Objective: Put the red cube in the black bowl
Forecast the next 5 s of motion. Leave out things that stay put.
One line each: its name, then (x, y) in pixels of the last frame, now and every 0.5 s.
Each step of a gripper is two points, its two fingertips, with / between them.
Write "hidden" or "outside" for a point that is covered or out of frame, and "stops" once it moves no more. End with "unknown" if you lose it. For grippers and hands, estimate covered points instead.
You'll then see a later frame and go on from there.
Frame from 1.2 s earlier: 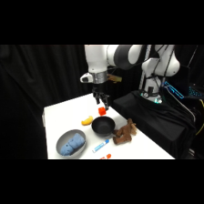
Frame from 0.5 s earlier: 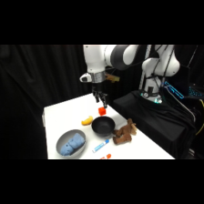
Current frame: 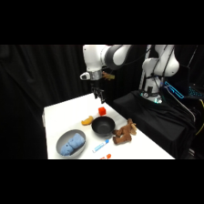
red cube: (102, 111) (102, 111) (102, 111) (102, 111) (102, 111) (102, 111) (102, 111) (102, 111) (102, 110) (102, 107) (102, 104)
gripper: (96, 98)/(103, 103) (95, 97)/(101, 101) (97, 98)/(102, 102) (98, 100)/(102, 105) (99, 103)/(103, 108) (100, 106)/(104, 111) (102, 108)/(106, 113) (102, 110)/(105, 114) (102, 111)/(104, 113) (101, 106)/(104, 109) (102, 103)/(104, 106)

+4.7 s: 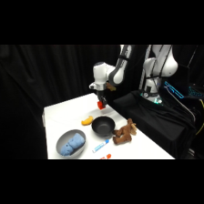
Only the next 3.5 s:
red cube: (101, 105) (102, 104) (101, 107) (101, 112) (102, 117) (102, 122) (103, 124) (104, 126)
gripper: (101, 104)/(104, 107) (102, 103)/(104, 106) (101, 106)/(104, 109) (100, 111)/(104, 114) (101, 116)/(104, 120) (102, 120)/(106, 125) (102, 120)/(109, 127) (101, 114)/(108, 122)

